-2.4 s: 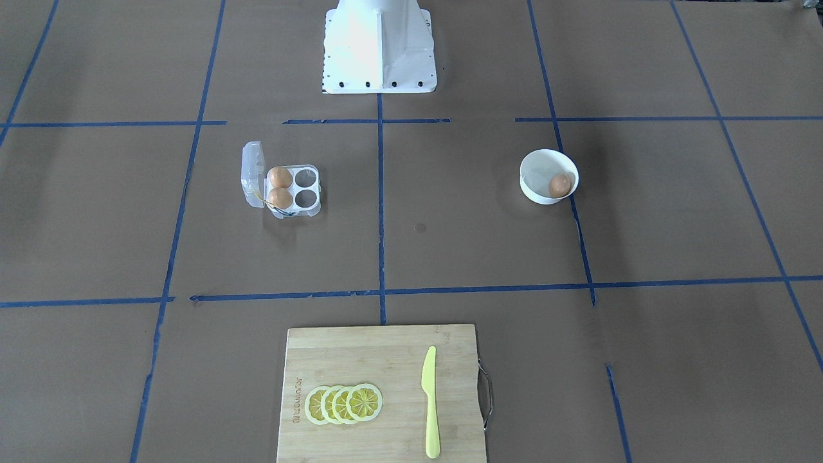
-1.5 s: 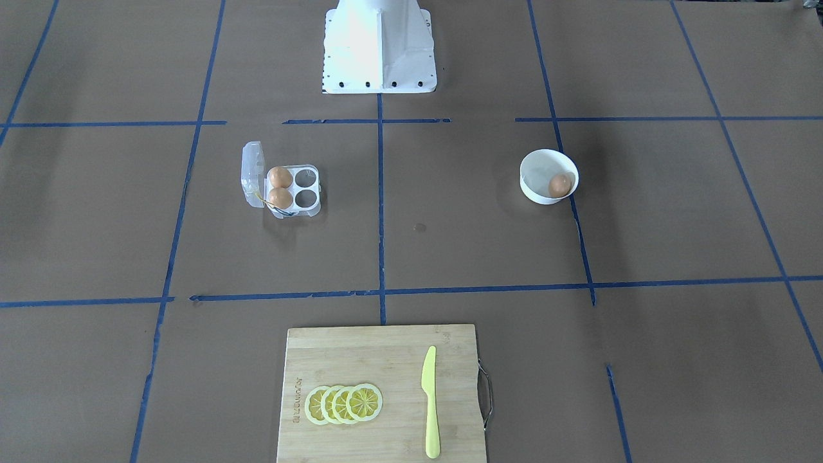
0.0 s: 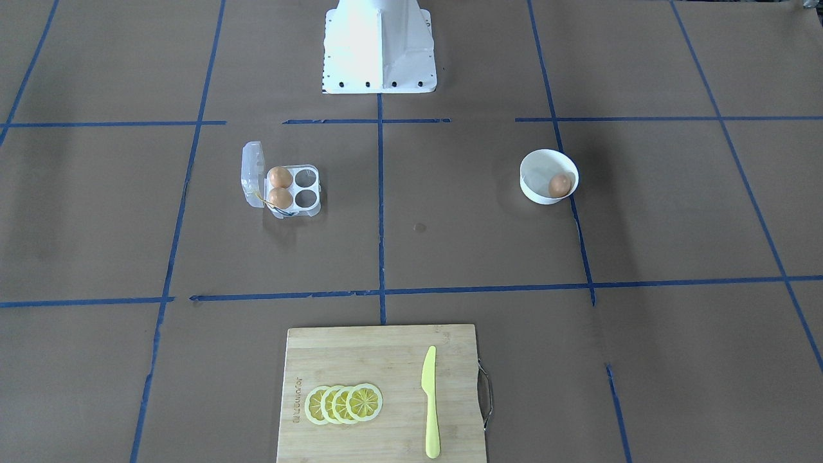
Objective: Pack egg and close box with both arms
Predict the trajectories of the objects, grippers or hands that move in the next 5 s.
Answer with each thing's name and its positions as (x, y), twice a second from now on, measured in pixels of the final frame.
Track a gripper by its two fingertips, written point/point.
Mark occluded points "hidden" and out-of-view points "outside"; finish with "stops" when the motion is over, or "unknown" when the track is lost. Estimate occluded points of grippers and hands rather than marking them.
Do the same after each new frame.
robot's left gripper: outside outside/(794, 197) (737, 197)/(686, 171) (628, 180)/(588, 158) (583, 183)/(550, 169) (571, 186)/(540, 173) (568, 184)/(537, 171) (568, 186)/(538, 173) (564, 189)/(534, 177) (555, 194)/(529, 183) (551, 192)/(531, 184)

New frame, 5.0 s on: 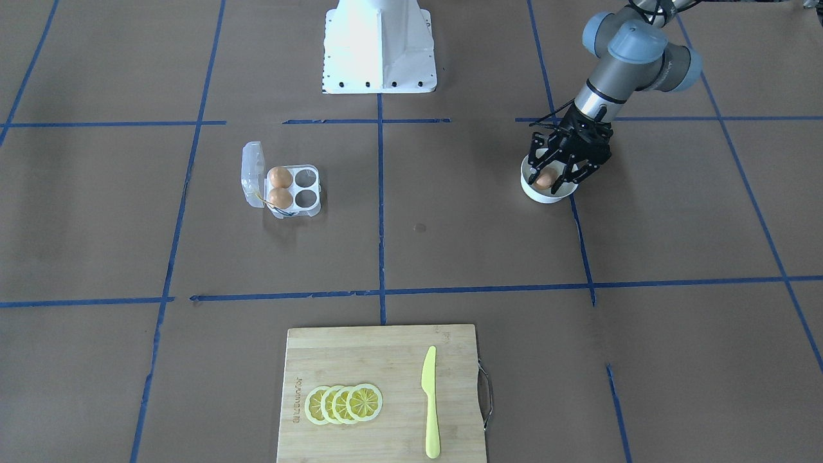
brown egg: (545, 179) (544, 177) (516, 176) (433, 176) (343, 165) (317, 165) (305, 167) (293, 168) (292, 165) (300, 171) (305, 175)
robot's left gripper: (551, 192)/(531, 184) (551, 189)/(531, 179) (530, 195)/(508, 182) (439, 193)/(418, 174) (347, 179)/(329, 158) (307, 184)/(292, 165) (298, 188)/(283, 170) (295, 180)/(281, 162) (293, 177)/(279, 159) (296, 178)/(277, 154) (294, 175)/(272, 147)

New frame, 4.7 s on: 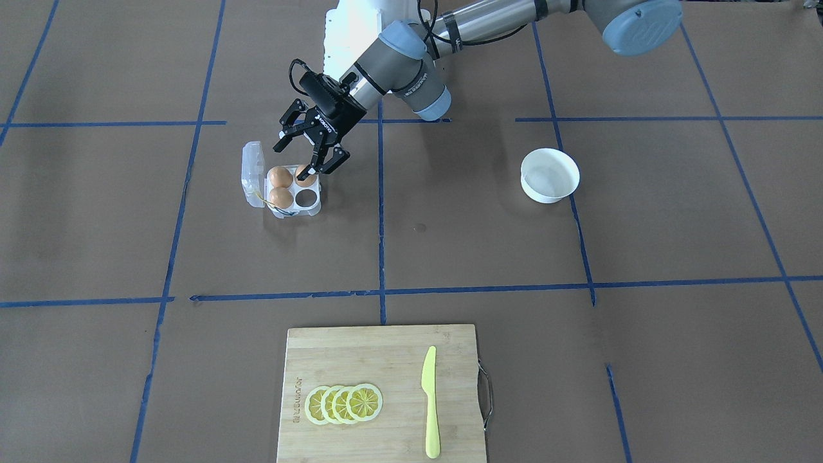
robot's left gripper: (297, 178)/(276, 152) (294, 176)/(270, 146) (340, 190)/(310, 155) (455, 208)/(414, 178) (647, 251)/(588, 226) outside/(783, 236) outside outside outside outside outside
robot's right gripper: outside outside outside outside outside outside outside outside outside (76, 185)/(25, 193) (158, 170)/(153, 172)

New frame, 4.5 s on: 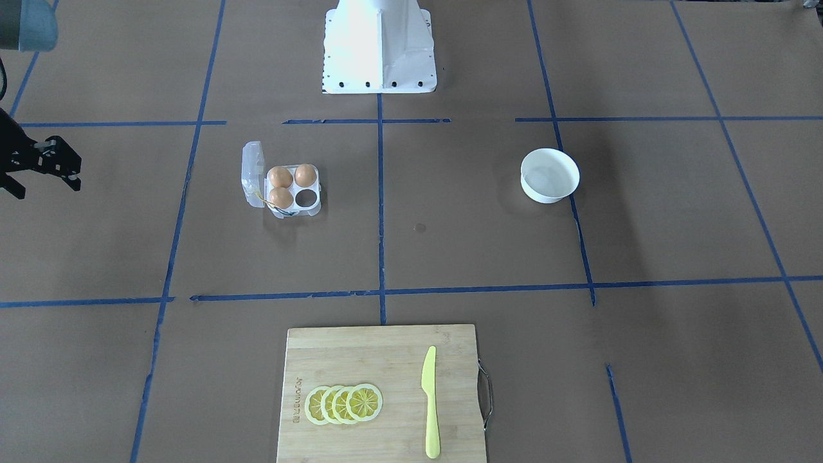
robot's right gripper: (73, 184)/(18, 193) (152, 172)/(142, 174) (239, 150)/(239, 150) (280, 146)/(280, 146) (230, 173)/(230, 173) (96, 203)/(96, 203) outside outside outside stops

